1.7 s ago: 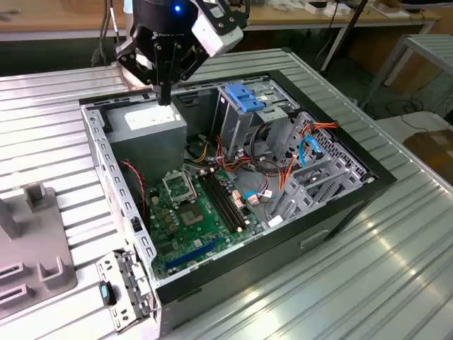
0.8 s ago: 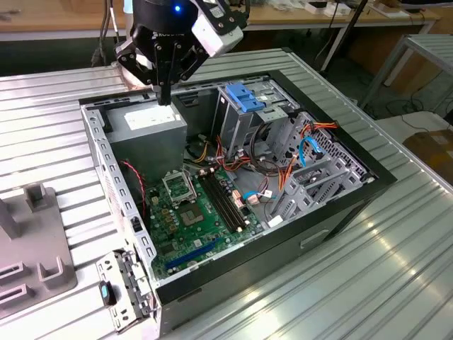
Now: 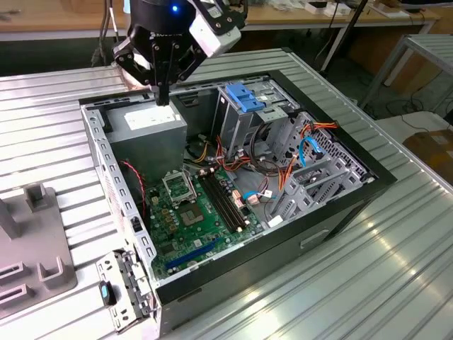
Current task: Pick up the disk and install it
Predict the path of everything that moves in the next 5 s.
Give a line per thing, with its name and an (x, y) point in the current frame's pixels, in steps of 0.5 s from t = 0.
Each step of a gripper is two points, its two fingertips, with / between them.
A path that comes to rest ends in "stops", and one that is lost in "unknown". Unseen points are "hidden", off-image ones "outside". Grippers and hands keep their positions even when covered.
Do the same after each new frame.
robot gripper: (160, 106)/(166, 105) (152, 107)/(158, 106) (145, 108)/(151, 107) (136, 110)/(143, 109) (125, 112)/(131, 111) (109, 115)/(115, 114) (93, 118)/(100, 117) (78, 121)/(84, 120) (62, 124)/(69, 123) (42, 127)/(50, 127) (21, 132)/(28, 131)

